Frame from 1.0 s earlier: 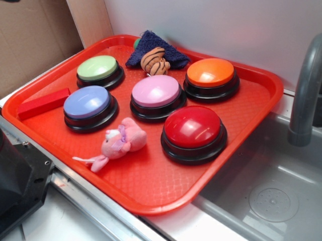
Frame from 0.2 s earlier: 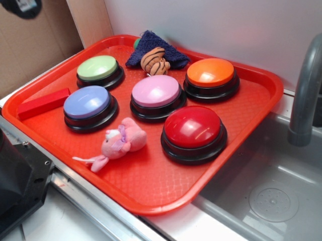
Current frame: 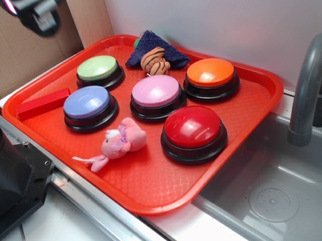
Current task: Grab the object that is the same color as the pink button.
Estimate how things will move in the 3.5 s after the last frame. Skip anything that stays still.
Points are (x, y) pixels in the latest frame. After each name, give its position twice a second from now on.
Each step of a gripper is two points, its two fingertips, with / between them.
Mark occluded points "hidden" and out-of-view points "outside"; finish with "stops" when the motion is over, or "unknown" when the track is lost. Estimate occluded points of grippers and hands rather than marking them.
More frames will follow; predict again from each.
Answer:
pink plush bunny: (120, 143) (120, 143) (120, 143) (119, 144) (118, 147) (113, 139) (82, 82) (37, 20)
robot's right gripper: (34, 19)/(57, 32) (74, 64)/(100, 81) (107, 109)/(131, 129) (123, 135)/(144, 159) (129, 149)/(148, 171) (125, 144)/(139, 159) (96, 73)/(112, 85) (43, 12)/(62, 22)

